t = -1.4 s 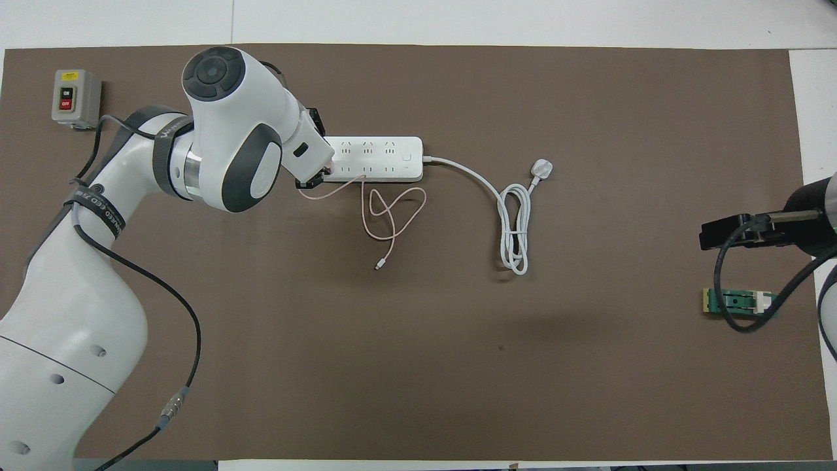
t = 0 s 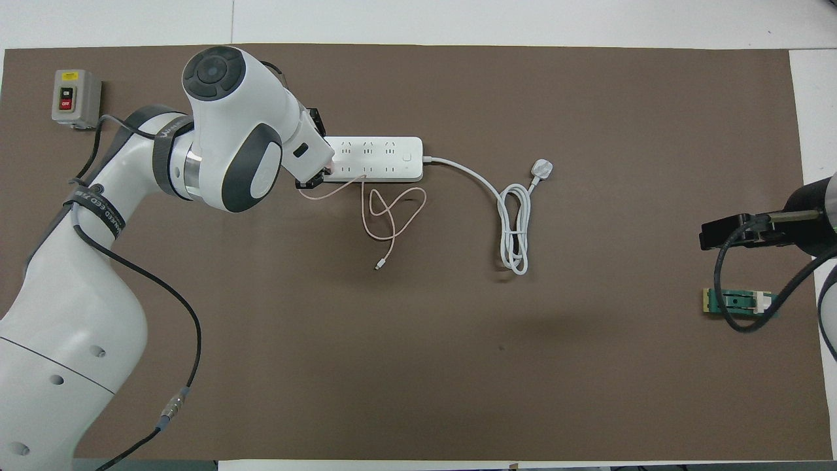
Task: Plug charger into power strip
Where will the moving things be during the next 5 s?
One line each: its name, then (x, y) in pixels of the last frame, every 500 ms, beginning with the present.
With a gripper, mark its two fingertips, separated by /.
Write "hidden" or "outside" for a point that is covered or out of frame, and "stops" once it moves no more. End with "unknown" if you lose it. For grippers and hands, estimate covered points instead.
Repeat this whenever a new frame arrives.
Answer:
robot's left gripper: (325, 170)/(325, 154) (325, 169)/(324, 154) (325, 169)/(324, 154) (325, 169)/(324, 154) (319, 168)/(316, 153) (318, 170)/(316, 154) (319, 170)/(317, 155) (321, 172)/(320, 156) (321, 172)/(320, 156) (319, 185)/(318, 139) (326, 189)/(318, 144)

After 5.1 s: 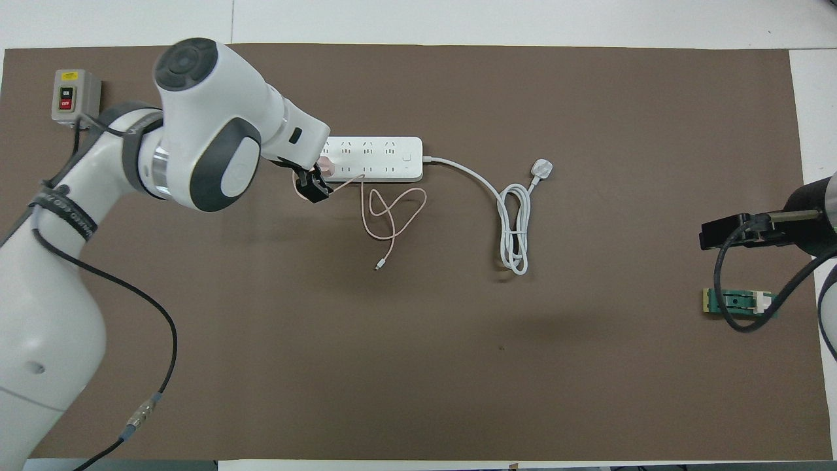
robot's left gripper: (327, 189)/(314, 145) (304, 188)/(280, 143) (206, 196)/(167, 158) (170, 183)/(108, 176) (165, 197)/(100, 201) (142, 204)/(74, 213) (142, 208)/(74, 218) (117, 211)/(48, 224) (112, 212)/(43, 225) (107, 224)/(37, 232) (103, 224)/(32, 233)

